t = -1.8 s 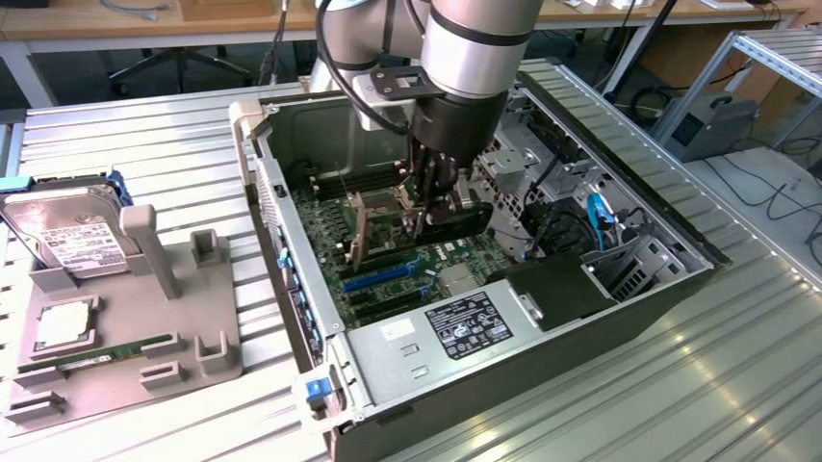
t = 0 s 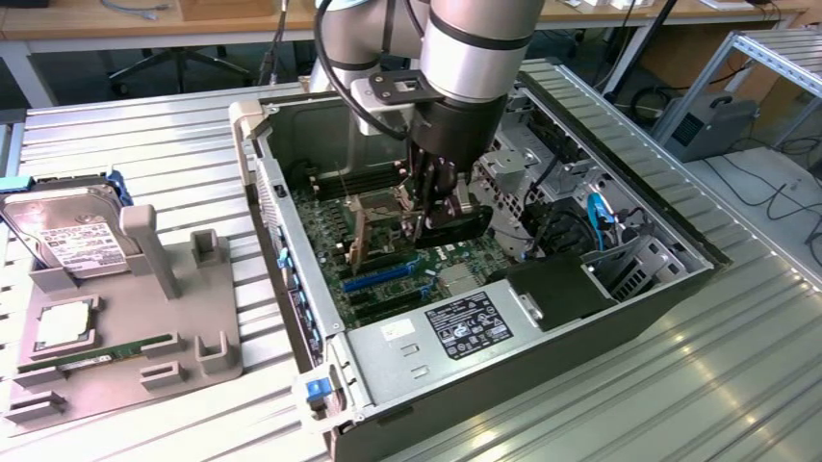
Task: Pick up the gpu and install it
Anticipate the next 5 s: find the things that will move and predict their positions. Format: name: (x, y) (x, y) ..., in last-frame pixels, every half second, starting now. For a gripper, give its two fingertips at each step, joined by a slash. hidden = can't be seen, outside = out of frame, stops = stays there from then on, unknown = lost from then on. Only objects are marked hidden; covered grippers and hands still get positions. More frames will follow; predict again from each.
graphics card with metal bracket: (423, 232) (422, 233) (421, 235) (420, 236) (418, 237) (416, 238) (414, 239) stops
gripper: (421, 222)/(427, 234) (421, 222)/(427, 235) (421, 223)/(426, 236) (420, 227)/(425, 239) (414, 229)/(420, 241) (413, 230)/(418, 242) stops

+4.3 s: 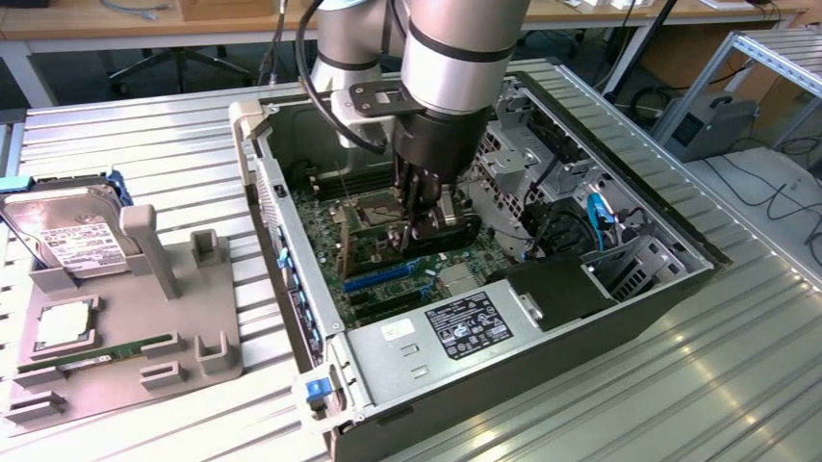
graphics card with metal bracket: (411, 241) (409, 242) (407, 244) (405, 245) (404, 246) (402, 246) (399, 247) (395, 248) stops
gripper: (409, 231)/(414, 244) (408, 233)/(413, 245) (407, 235)/(412, 247) (406, 237)/(411, 250) (402, 238)/(407, 250) (400, 238)/(405, 251) (398, 237)/(403, 250) (394, 239)/(399, 251) stops

